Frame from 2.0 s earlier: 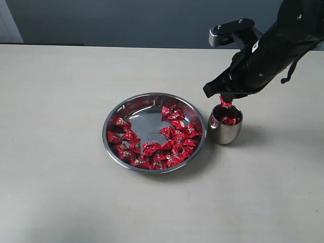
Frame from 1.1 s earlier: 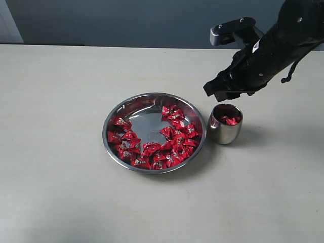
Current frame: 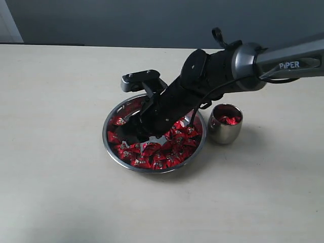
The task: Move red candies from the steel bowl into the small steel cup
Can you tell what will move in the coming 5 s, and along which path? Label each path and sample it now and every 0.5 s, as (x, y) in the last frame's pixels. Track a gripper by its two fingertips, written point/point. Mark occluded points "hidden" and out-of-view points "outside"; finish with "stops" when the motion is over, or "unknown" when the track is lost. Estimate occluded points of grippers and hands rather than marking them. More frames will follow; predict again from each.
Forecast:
red wrapped candy: (135, 145) (137, 136) (139, 127) (142, 118) (183, 109) (225, 99) (234, 111) (233, 117) stops
robot's right gripper: (123, 142)/(139, 136) (125, 144)/(140, 139) (119, 144)/(126, 141) (133, 118)/(141, 114) (207, 89)/(215, 86) (222, 96)/(230, 93) (220, 100)/(233, 94) (174, 97)/(191, 92) (140, 145)/(158, 136) (134, 157)/(152, 147) (141, 148)/(142, 148)

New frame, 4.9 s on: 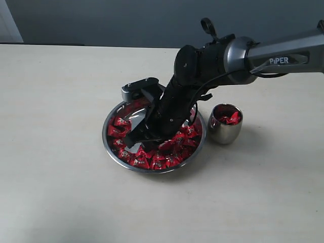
red wrapped candy: (150, 148) (151, 148) (151, 147) (151, 147) (150, 146) (149, 146) hidden (226, 88) (226, 101) (223, 118) (223, 118)
robot's right gripper: (141, 151)/(144, 149) (134, 152)/(147, 143) (137, 147)/(151, 137) (138, 146)/(151, 137) (138, 151)/(153, 140) (140, 129)/(140, 129) (181, 93)/(181, 93) (230, 89)/(230, 89) (225, 111)/(232, 107) (185, 107)/(199, 102) (134, 140)/(146, 134)

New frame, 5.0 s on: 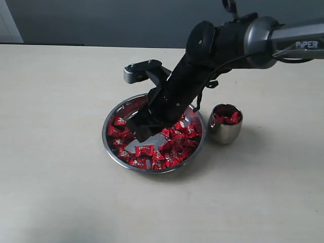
red wrapped candy: (144, 150) (144, 150) (144, 150) hidden hidden hidden (222, 103) (221, 110) (220, 115) stops
robot's right gripper: (134, 140)/(146, 134) (132, 148)/(144, 142) (132, 150)/(143, 143) (134, 156)/(144, 147) (136, 161)/(146, 152) (138, 141)/(139, 141) (214, 97)/(215, 97) (220, 110)/(229, 106) (197, 103)/(213, 99) (148, 91)/(164, 88) (136, 125)/(152, 121)

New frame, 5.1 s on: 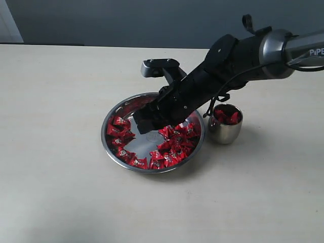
robot's right gripper: (136, 128)/(151, 125) (146, 148)/(161, 142) (148, 144)/(162, 138) (148, 143)/(163, 137) (157, 124)/(171, 116) (159, 134)/(173, 126) (160, 127)/(167, 123) (159, 128)/(166, 125) (160, 128)/(165, 126) (160, 117)/(160, 117) (209, 76)/(209, 76)

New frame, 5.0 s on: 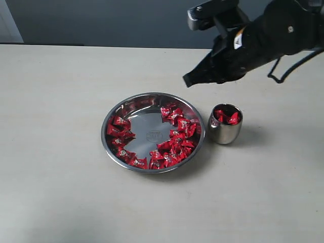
red wrapped candy: hidden (232, 99) (223, 112) stops
robot's right gripper: (209, 76)/(209, 76) (235, 96)/(235, 96) (219, 112)/(225, 109) (221, 109)/(231, 105) (224, 102)/(234, 98) (213, 86)/(214, 85) (133, 119)/(149, 112) (155, 121)/(170, 112) (158, 105)/(174, 97) (166, 114)/(183, 106) (167, 120)/(183, 112)

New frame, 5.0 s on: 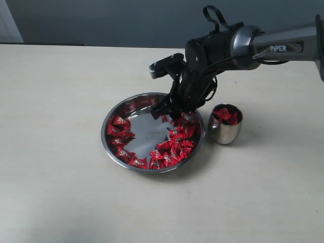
red wrapped candy: (175, 117) (174, 108) (204, 104) (227, 101) (228, 108) (228, 111) (228, 110) stops
robot's right gripper: (167, 121)/(183, 113) (171, 116)/(177, 114) (198, 94)/(205, 91) (232, 96)/(240, 93) (223, 113)/(230, 109) (220, 115)/(234, 109) (220, 104)/(235, 97) (217, 75)/(217, 75) (227, 73)/(227, 73) (246, 92)/(246, 92) outside

